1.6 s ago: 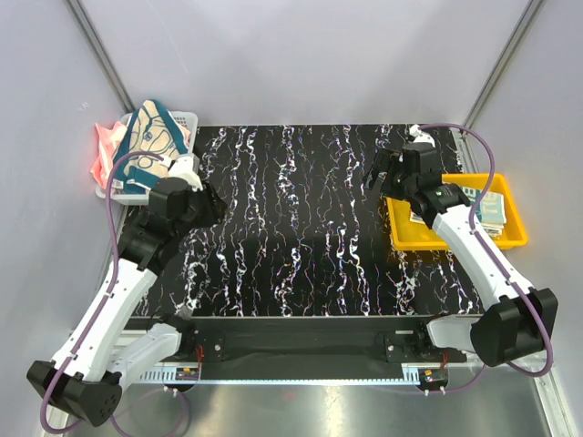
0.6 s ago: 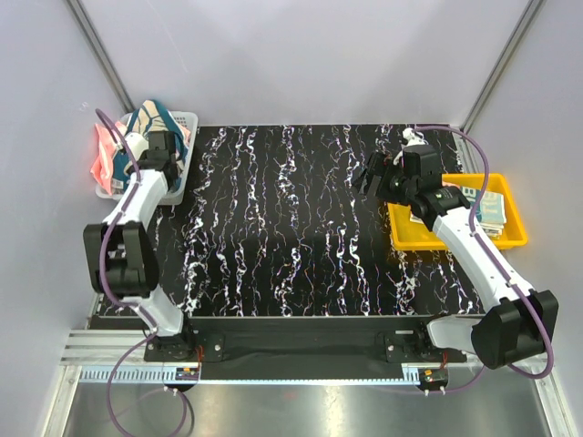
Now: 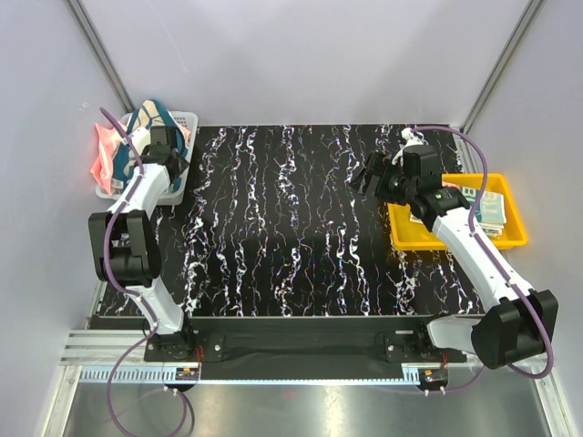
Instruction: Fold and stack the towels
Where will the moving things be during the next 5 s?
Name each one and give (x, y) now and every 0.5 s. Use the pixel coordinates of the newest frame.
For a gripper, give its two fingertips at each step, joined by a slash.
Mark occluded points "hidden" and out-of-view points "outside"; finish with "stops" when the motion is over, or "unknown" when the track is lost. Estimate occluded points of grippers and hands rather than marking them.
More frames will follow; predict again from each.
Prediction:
teal and beige Doraemon towel: (149, 147) (149, 147) (150, 147) (155, 147) (192, 160) (237, 177) (285, 232) (297, 246) (299, 246) (300, 246) (310, 251)
robot's left gripper: (165, 181)/(176, 169) (171, 184)/(179, 176) (174, 178)/(174, 178) (161, 139)/(161, 139) (188, 74)/(188, 74) (305, 145)/(305, 145) (355, 241)/(355, 241) (291, 284)/(300, 286) (258, 243)/(263, 241) (255, 252)/(257, 251) (274, 206)/(275, 205)
robot's right gripper: (351, 184)/(377, 191) (351, 184)/(377, 191) (351, 184)/(377, 192) (351, 185)/(377, 192) (352, 184)/(379, 192) (358, 181)/(385, 189) (365, 178)/(393, 187) (327, 187)/(353, 191) (290, 186)/(313, 182) (295, 202)/(305, 199) (352, 218)/(356, 218)

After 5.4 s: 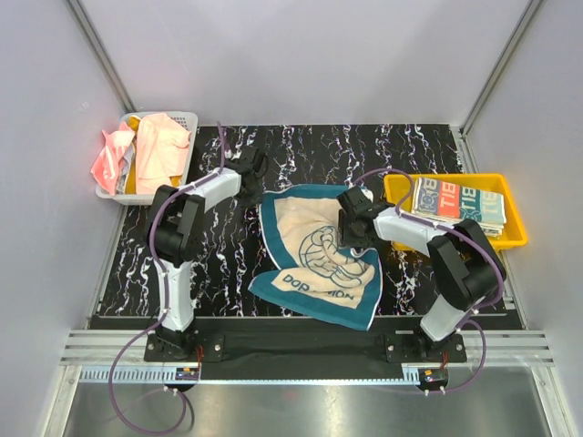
teal and beige Doraemon towel: (320, 256) (320, 254) (320, 254) (320, 254) (320, 253) (321, 253) (316, 220) (309, 178) (310, 163) (304, 170) (295, 174)
robot's left gripper: (252, 206)/(257, 204) (255, 201)/(264, 199) (250, 193)/(261, 191) (254, 196)/(266, 194) (258, 193)/(266, 191) (265, 191)/(265, 191) (256, 153)/(256, 153) (228, 101)/(228, 101) (179, 80)/(179, 80) (161, 71)/(161, 71) (203, 35)/(203, 35)
robot's right gripper: (342, 244)/(358, 245) (352, 193)/(371, 197) (352, 194)/(371, 197) (351, 189)/(369, 191) (351, 188)/(366, 190) (357, 187)/(357, 187) (363, 153)/(363, 153) (390, 94)/(390, 94) (422, 78)/(422, 78) (424, 75)/(424, 75) (356, 58)/(356, 58)

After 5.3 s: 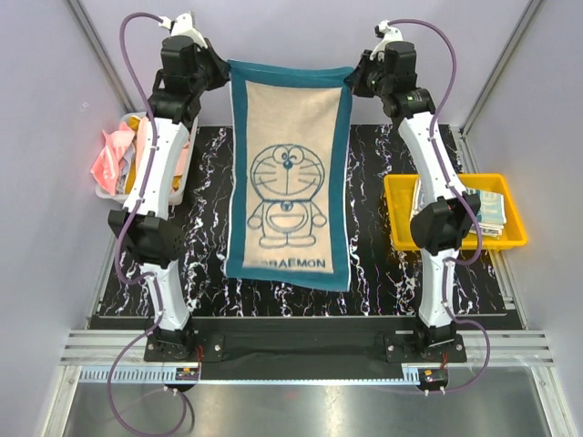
teal and beige Doraemon towel: (289, 177) (291, 153) (291, 161) (291, 161) (291, 157) (291, 158) (291, 158) (291, 157) (291, 171) stops
robot's left gripper: (226, 64)/(226, 64) (227, 69)/(227, 69) (234, 111)/(234, 111) (233, 78)/(233, 78) (234, 75)/(234, 75) (234, 75)/(234, 75) (233, 83)/(233, 83) (233, 58)/(233, 58) (240, 110)/(240, 110) (236, 86)/(236, 86) (237, 97)/(237, 97)
robot's right gripper: (346, 80)/(346, 80) (349, 79)/(349, 79) (345, 120)/(345, 120) (345, 78)/(345, 78) (342, 96)/(342, 96) (342, 99)/(342, 99) (345, 107)/(345, 107) (345, 80)/(345, 80) (343, 112)/(343, 112) (346, 70)/(346, 70) (341, 119)/(341, 119)

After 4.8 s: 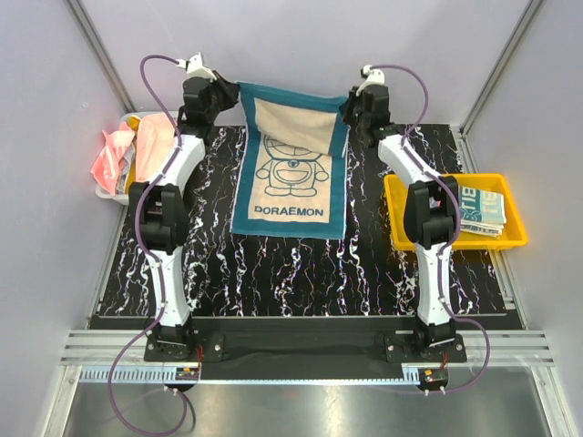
teal and beige Doraemon towel: (291, 165) (290, 177) (290, 183) (290, 188) (290, 189) stops
robot's left gripper: (236, 86)/(236, 86) (235, 123)/(235, 123) (231, 138)/(231, 138) (229, 154)/(229, 154) (226, 161)/(226, 161) (229, 198)/(230, 197) (234, 210)/(238, 207) (229, 208)/(235, 205) (231, 222)/(239, 218) (233, 222)/(239, 218) (236, 222)/(237, 222)
robot's right gripper: (342, 108)/(342, 108) (342, 122)/(342, 122) (338, 149)/(338, 149) (335, 164)/(335, 164) (334, 171)/(334, 171) (333, 197)/(334, 197) (332, 213)/(341, 215) (342, 211)/(353, 215) (343, 228)/(353, 231) (340, 229)/(349, 232) (341, 232)/(346, 234)

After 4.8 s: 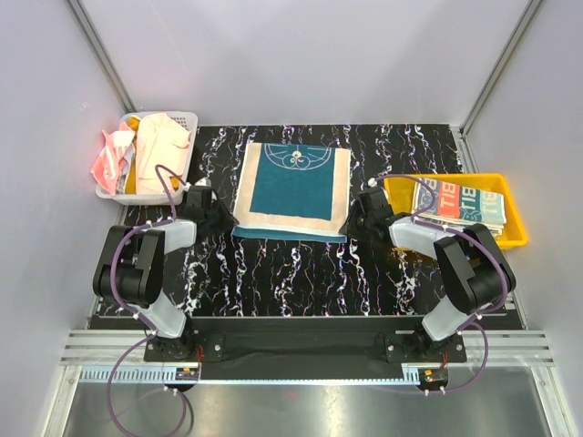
teal and beige Doraemon towel: (291, 192) (291, 192) (291, 192) (291, 192) (291, 194) (293, 201) (294, 210) (292, 227) (289, 237) stops
robot's left gripper: (236, 222)/(237, 221) (236, 221)/(236, 221) (235, 220)/(237, 218) (236, 219)/(236, 219) (235, 210)/(235, 210) (237, 234)/(237, 234) (241, 243)/(241, 243) (238, 266)/(238, 266) (234, 274)/(239, 271) (255, 196)/(261, 193) (254, 190)/(259, 187)
robot's right gripper: (340, 231)/(347, 234) (343, 233)/(344, 233) (343, 232)/(343, 232) (344, 232)/(344, 232) (345, 225)/(345, 225) (347, 236)/(347, 236) (352, 245)/(352, 245) (355, 263)/(355, 263) (352, 260)/(360, 263) (317, 172)/(319, 172) (305, 186)/(306, 186)

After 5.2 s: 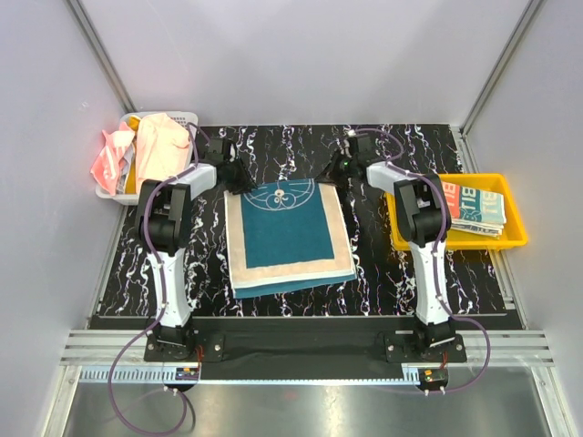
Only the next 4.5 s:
teal and beige Doraemon towel: (287, 239) (281, 236) (278, 235) (278, 235) (281, 232) (288, 227) stops
robot's left gripper: (250, 190)/(255, 187) (237, 191)/(244, 188) (215, 188)/(223, 184) (210, 204)/(219, 200) (209, 203)/(218, 199) (216, 189)/(225, 186) (218, 183)/(230, 178) (232, 171)/(243, 167) (234, 182)/(244, 178) (233, 181)/(244, 177)
robot's right gripper: (316, 180)/(317, 181) (328, 180)/(329, 180) (324, 168)/(332, 173) (303, 169)/(314, 171) (308, 171)/(319, 172) (321, 172)/(339, 173) (332, 163)/(352, 165) (333, 166)/(351, 169) (333, 170)/(350, 173) (337, 177)/(347, 179)

